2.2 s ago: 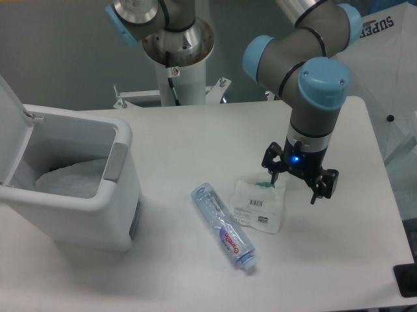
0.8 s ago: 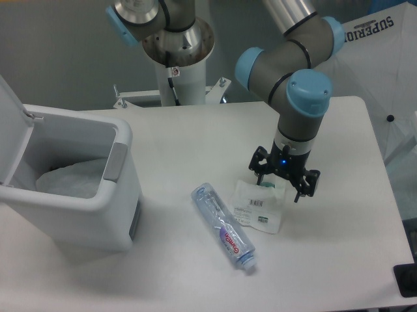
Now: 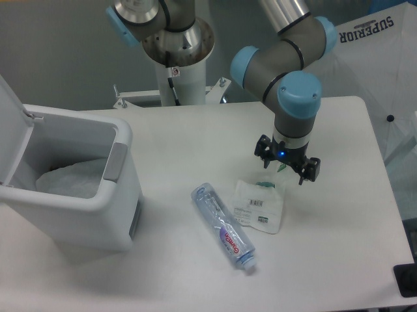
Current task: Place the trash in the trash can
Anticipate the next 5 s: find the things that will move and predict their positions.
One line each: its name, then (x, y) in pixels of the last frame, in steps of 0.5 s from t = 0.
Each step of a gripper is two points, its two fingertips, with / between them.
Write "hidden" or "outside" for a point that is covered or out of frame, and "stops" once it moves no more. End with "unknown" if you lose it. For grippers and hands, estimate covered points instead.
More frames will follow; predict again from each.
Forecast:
white plastic wrapper: (261, 203) (261, 203) (261, 203) (260, 203) (257, 203) (260, 206) (250, 227) (229, 220) (167, 196) (109, 160) (86, 143)
gripper: (298, 183)/(266, 167) (305, 173)/(273, 159) (293, 163)/(275, 154) (280, 163)/(280, 163) (276, 156)/(276, 156) (272, 166)/(272, 166) (268, 167)/(268, 167) (238, 149)/(238, 149) (187, 121)/(187, 121) (136, 96)/(136, 96) (115, 94)/(115, 94)

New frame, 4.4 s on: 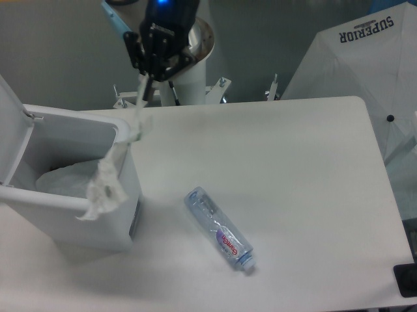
white plastic wrapper: (115, 164) (91, 147) (71, 142) (66, 175) stops
gripper: (146, 100)/(146, 100) (116, 92)/(116, 92) (118, 101)/(113, 97) (130, 116)/(101, 91) (168, 144)/(129, 119) (217, 168)/(174, 148) (277, 208)/(236, 203) (286, 229)/(248, 237) (282, 242)/(247, 255) (276, 252)/(242, 267) (267, 256)/(237, 269)

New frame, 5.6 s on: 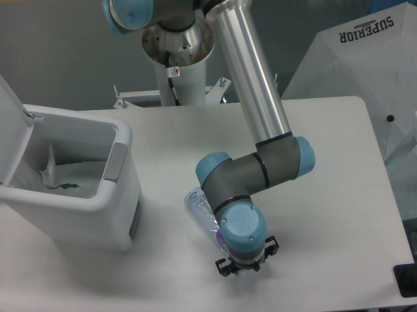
clear plastic water bottle: (220, 229) (220, 229) (220, 229) (220, 228) (221, 227) (222, 226) (220, 224) (218, 223) (219, 232) (220, 244) (152, 215)
gripper: (262, 259)/(236, 271) (260, 259)/(236, 270) (258, 259)/(234, 270) (247, 264)/(242, 267) (246, 264)/(241, 266) (245, 264)/(241, 267) (245, 266)/(240, 268) (243, 272)/(237, 274) (262, 277)/(256, 279) (253, 295)/(244, 296) (180, 277)/(169, 274)

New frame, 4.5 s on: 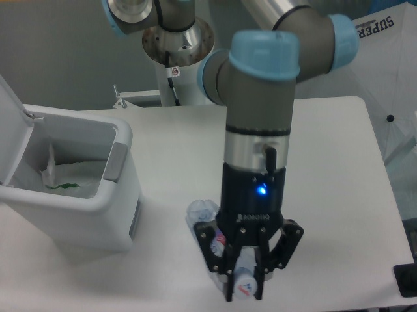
clear plastic water bottle: (220, 244) (152, 215) (83, 185) (46, 171) (39, 172) (37, 173) (56, 177) (68, 183) (72, 188) stops
gripper: (253, 295)/(244, 296) (180, 277)/(169, 274) (58, 230)/(47, 224) (10, 199)/(1, 193) (8, 210)/outside (2, 196)/outside (26, 206)/outside (60, 209)/(9, 172) (130, 212)/(75, 180) (213, 211)/(157, 184) (269, 215)/(220, 202)

